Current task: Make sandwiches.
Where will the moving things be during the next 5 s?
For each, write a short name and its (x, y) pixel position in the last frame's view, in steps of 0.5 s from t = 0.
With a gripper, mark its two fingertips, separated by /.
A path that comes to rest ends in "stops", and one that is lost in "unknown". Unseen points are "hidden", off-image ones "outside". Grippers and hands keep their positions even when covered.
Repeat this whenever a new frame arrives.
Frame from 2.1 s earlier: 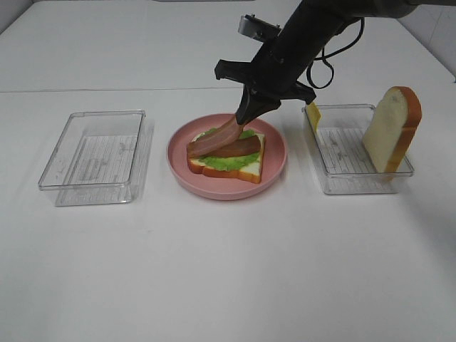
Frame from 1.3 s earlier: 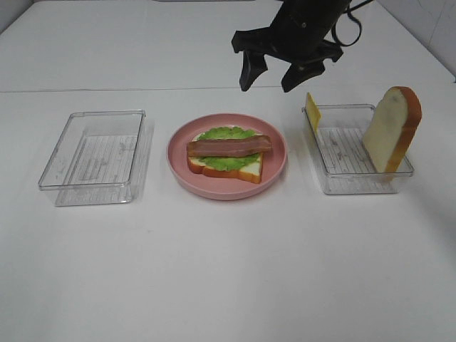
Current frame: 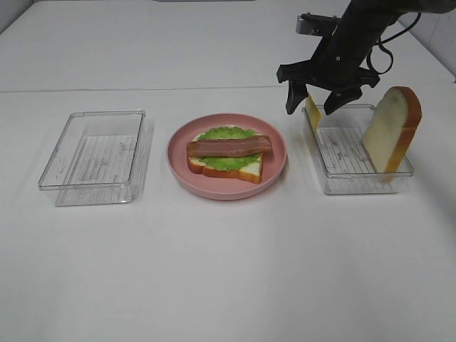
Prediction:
yellow cheese slice: (313, 115) (314, 116) (299, 99) (283, 81) (239, 97) (193, 121) (217, 135) (224, 141) (229, 146) stops
black robot gripper: (289, 113)/(327, 114) (307, 119)/(320, 118) (295, 98)/(304, 98) (281, 76)/(286, 76) (238, 91)/(242, 90) (193, 114)/(197, 113) (218, 124)/(224, 124) (217, 124)/(245, 130) (226, 115)/(271, 122) (306, 81)/(358, 80) (381, 74)/(442, 73)

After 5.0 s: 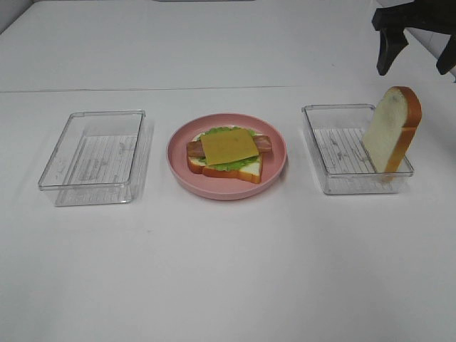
white bread slice: (392, 130) (392, 130) (388, 128) (384, 125) (322, 118) (257, 111) (201, 107) (208, 121) (215, 133) (217, 134) (220, 137)
black robot gripper: (381, 74)/(442, 73) (379, 94)/(435, 96) (380, 103)/(420, 101) (382, 111)/(405, 104) (325, 106)/(344, 105) (264, 99)/(280, 106) (211, 95)/(225, 108) (217, 110)/(232, 121) (223, 121)/(240, 133) (223, 108)/(251, 130) (248, 106)/(286, 122)

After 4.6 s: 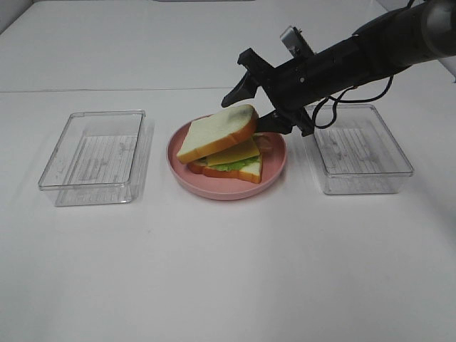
black robot gripper: (223, 105)/(254, 129) (255, 106)/(294, 120) (286, 106)/(334, 112) (397, 141)/(448, 147) outside outside outside outside outside outside outside

